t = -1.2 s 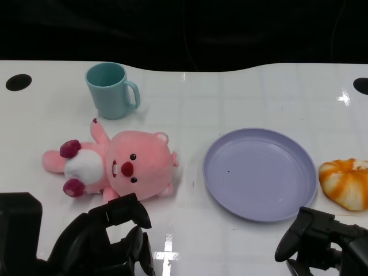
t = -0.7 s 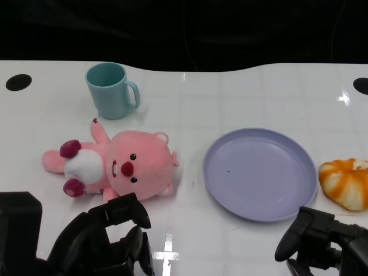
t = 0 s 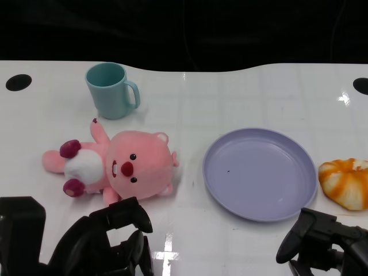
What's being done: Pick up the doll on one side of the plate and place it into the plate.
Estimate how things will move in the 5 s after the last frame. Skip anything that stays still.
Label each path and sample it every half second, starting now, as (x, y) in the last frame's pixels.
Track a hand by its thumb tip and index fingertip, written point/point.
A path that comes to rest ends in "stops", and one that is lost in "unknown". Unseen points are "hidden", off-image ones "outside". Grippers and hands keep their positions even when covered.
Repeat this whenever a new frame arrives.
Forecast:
pink plush doll: (117, 165) (117, 165) (117, 165) (117, 165) (117, 165) (117, 165) (116, 163) (115, 162) (120, 169) (128, 167) (155, 151)
left robot hand: (140, 231)/(151, 232) (151, 216)/(159, 191) (135, 203)/(144, 156) (118, 189)/(127, 121) (108, 185)/(115, 111) (105, 188)/(109, 122) (103, 190)/(105, 135) (104, 189)/(106, 145) (106, 194)/(111, 150) (111, 189)/(117, 144) (137, 173)/(144, 127)
right robot hand: (290, 262)/(279, 262) (287, 258)/(275, 258) (286, 258)/(274, 258) (285, 258)/(273, 258) (285, 257)/(272, 258) (284, 257)/(272, 258) (283, 260)/(270, 260) (281, 262)/(269, 262) stops

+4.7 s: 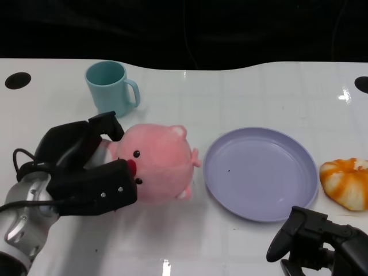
pink plush doll: (131, 163) (175, 141) (236, 144) (268, 148) (280, 159) (280, 166) (278, 167) stops
left robot hand: (114, 184)/(120, 140) (156, 163)/(164, 116) (214, 163)/(220, 117) (245, 164)/(251, 123) (257, 162)/(263, 114) (251, 158)/(258, 98) (236, 154)/(243, 82) (214, 157)/(224, 85) (179, 168)/(194, 126) (146, 187)/(166, 181) (135, 212)/(153, 212)
right robot hand: (282, 260)/(269, 260) (278, 262)/(265, 262) (272, 264)/(259, 264) (267, 267)/(255, 267) (267, 269)/(255, 269) (270, 268)/(259, 267) (275, 266)/(264, 266) (278, 265)/(268, 265) stops

